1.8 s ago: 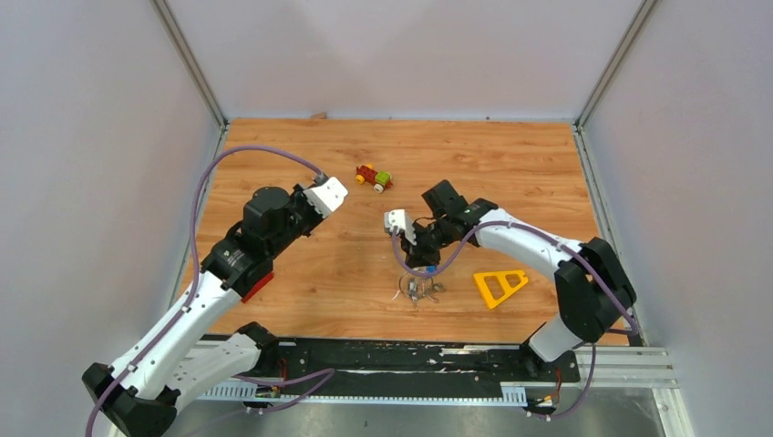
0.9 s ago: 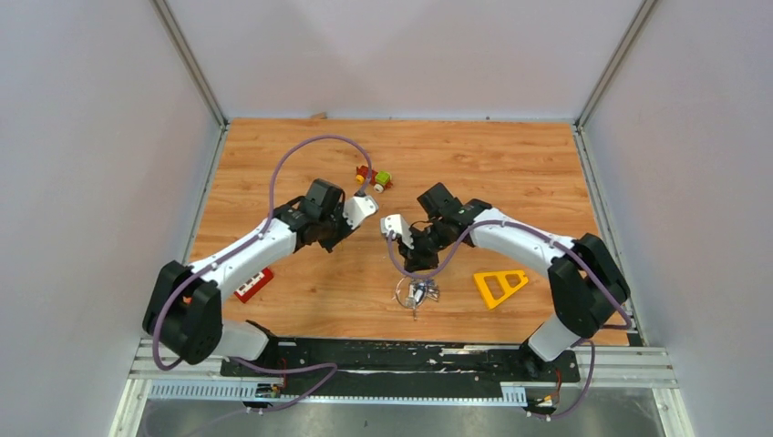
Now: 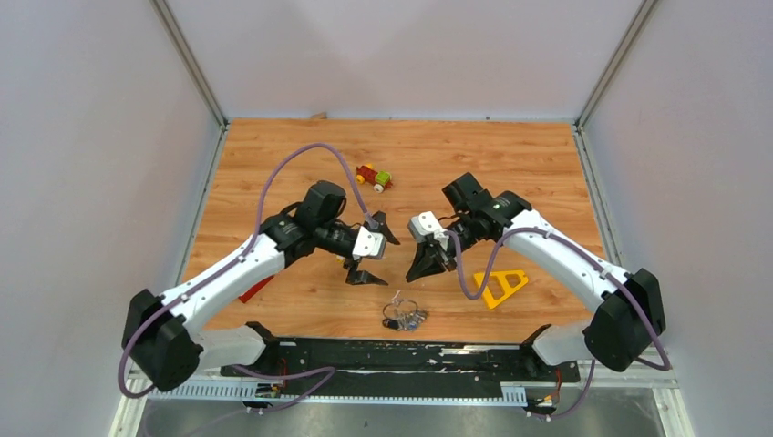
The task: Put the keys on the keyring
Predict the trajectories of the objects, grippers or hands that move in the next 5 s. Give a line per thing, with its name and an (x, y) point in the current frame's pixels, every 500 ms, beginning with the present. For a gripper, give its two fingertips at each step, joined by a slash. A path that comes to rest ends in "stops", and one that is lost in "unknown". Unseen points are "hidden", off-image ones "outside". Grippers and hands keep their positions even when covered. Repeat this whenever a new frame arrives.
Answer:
metal keyring with keys: (403, 315) (394, 315) (394, 315) (394, 315) (394, 315) (394, 315) (391, 276) (419, 262) (443, 254) (443, 251) hidden
robot's left gripper: (397, 245)/(387, 281) (394, 250)/(386, 283) (382, 272)/(372, 290) (383, 283)/(375, 292) (378, 284)/(371, 291) (375, 289)/(375, 289) (386, 264)/(386, 264) (414, 253)/(414, 253) (435, 233)/(435, 233) stops
robot's right gripper: (407, 279)/(406, 278) (417, 279)/(415, 276) (434, 283)/(431, 263) (445, 279)/(444, 263) (446, 281)/(445, 267) (447, 278)/(446, 266) (441, 264)/(441, 249) (428, 247)/(428, 230) (432, 245)/(433, 227) (439, 240)/(441, 220) (437, 242)/(438, 224)

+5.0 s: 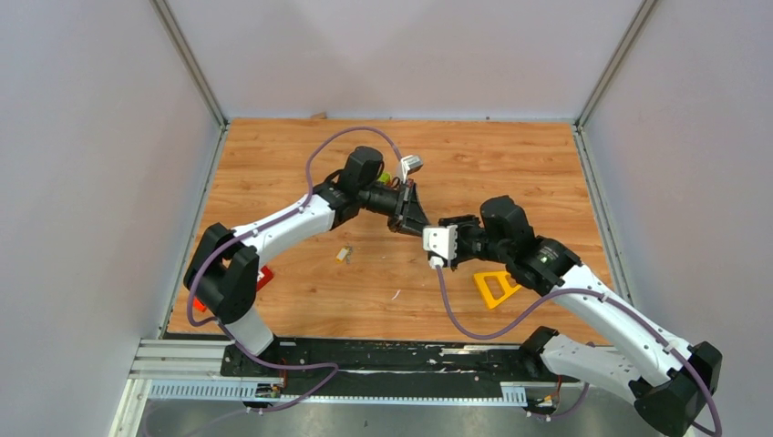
robot's left gripper: (437, 236)/(437, 236) (439, 238)/(439, 238) (436, 237)/(437, 236) (399, 215)/(399, 233) (400, 247)/(390, 273) (406, 255)/(399, 271) (408, 265)/(404, 272) (407, 269)/(405, 273) (407, 272)/(407, 272) (407, 266)/(407, 266) (399, 257)/(399, 257)
robot's right gripper: (437, 241)/(438, 224) (439, 234)/(439, 230) (439, 236)/(439, 233) (418, 256)/(417, 253) (404, 276)/(403, 273) (403, 280)/(402, 277) (403, 280)/(402, 277) (403, 280)/(402, 278) (404, 281)/(402, 278) (405, 278)/(403, 272) (408, 271)/(403, 255)

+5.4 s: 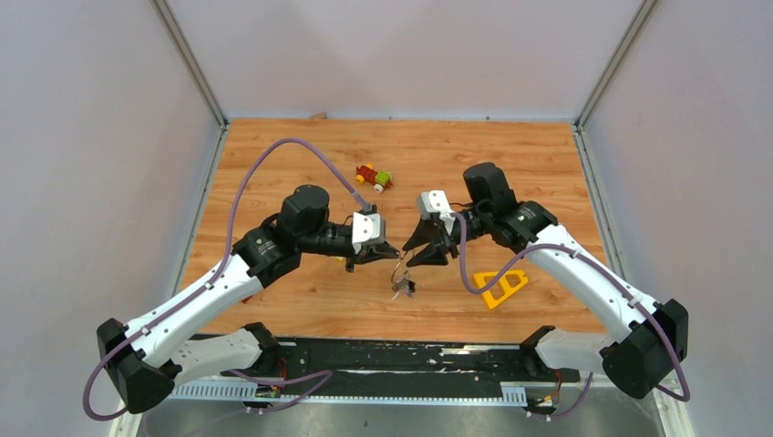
metal keyring with keys: (402, 276) (407, 269) (368, 277) (334, 292) (323, 303) (322, 302) (322, 300) (324, 305) (324, 301) stops
key with yellow tag: (344, 255) (344, 255) (344, 255) (344, 255) (344, 255) (344, 255) (344, 255) (345, 255) (353, 252) (363, 251) (381, 253)
robot's left gripper: (398, 254)/(398, 254) (397, 249)/(397, 249) (364, 245)/(364, 245) (328, 274)/(328, 274) (320, 279)/(320, 279) (320, 280)/(320, 280) (319, 282)/(319, 282) (318, 282)/(318, 282) (317, 281)/(317, 281) (318, 281)/(318, 281) (325, 278)/(325, 278)
robot's right gripper: (406, 264)/(402, 251) (404, 262)/(401, 252) (397, 236)/(397, 223) (360, 227)/(362, 215) (355, 239)/(352, 225) (354, 248)/(348, 236) (351, 247)/(348, 242) (351, 247)/(349, 245) (350, 246)/(350, 245) (385, 252)/(384, 251) (406, 259)/(406, 258)

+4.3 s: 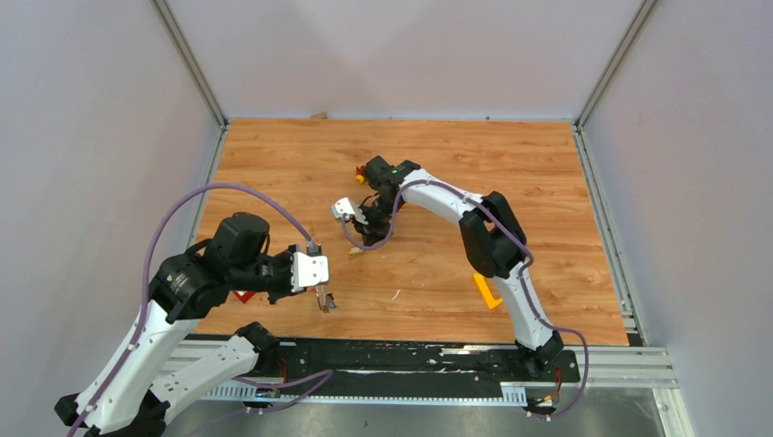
key with yellow tag: (358, 250) (375, 252) (393, 255) stops
robot's right gripper: (367, 246)/(367, 245) (406, 261)/(406, 260) (405, 256)/(405, 254) (402, 256)/(402, 252) stops

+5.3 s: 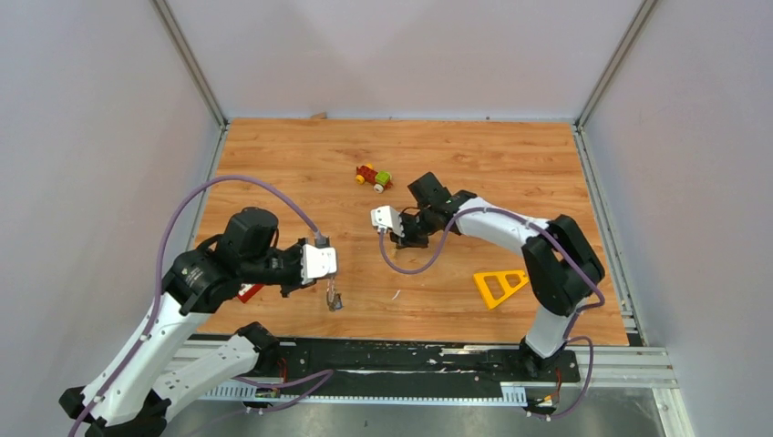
metal keyring with keys: (333, 295) (363, 273) (396, 260) (403, 262) stops
key with yellow tag: (395, 247) (399, 239) (412, 250) (410, 245) stops
robot's left gripper: (329, 275)/(329, 275) (363, 255)/(363, 255) (392, 237)/(392, 237) (404, 240)/(404, 240) (404, 242)/(404, 242) (406, 237)/(406, 237) stops
robot's right gripper: (398, 247)/(398, 246) (408, 229)/(408, 228) (414, 239)/(414, 238) (412, 245)/(412, 243) (411, 238)/(411, 237) stops

